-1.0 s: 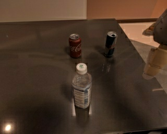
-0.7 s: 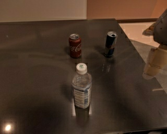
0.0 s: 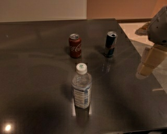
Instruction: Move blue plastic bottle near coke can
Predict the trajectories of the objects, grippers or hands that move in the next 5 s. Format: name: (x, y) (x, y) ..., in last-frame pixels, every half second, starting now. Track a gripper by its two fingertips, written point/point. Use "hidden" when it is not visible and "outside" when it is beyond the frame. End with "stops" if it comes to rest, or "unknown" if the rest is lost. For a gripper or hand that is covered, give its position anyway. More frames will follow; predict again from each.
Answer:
clear plastic bottle with blue label: (82, 87) (82, 87) (82, 87) (82, 87) (82, 87) (81, 85) (82, 82) (87, 70) (91, 55) (93, 48) (91, 45)
robot gripper: (135, 33)/(139, 77) (119, 37)/(125, 82) (102, 44)/(111, 90) (89, 51)/(101, 98) (79, 58)/(93, 106) (77, 68)/(83, 96) (77, 69)/(80, 90) (84, 57)/(85, 75) (89, 43)/(88, 58) (91, 37)/(89, 50) (89, 35)/(87, 46)

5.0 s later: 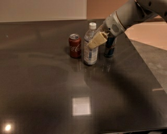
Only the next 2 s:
clear plastic bottle with blue label: (91, 45) (89, 45) (86, 45) (85, 46) (85, 46)
robot gripper: (89, 35)/(87, 46) (86, 35)/(84, 46) (84, 36)/(82, 46) (83, 37)/(81, 48) (82, 38)/(79, 49)

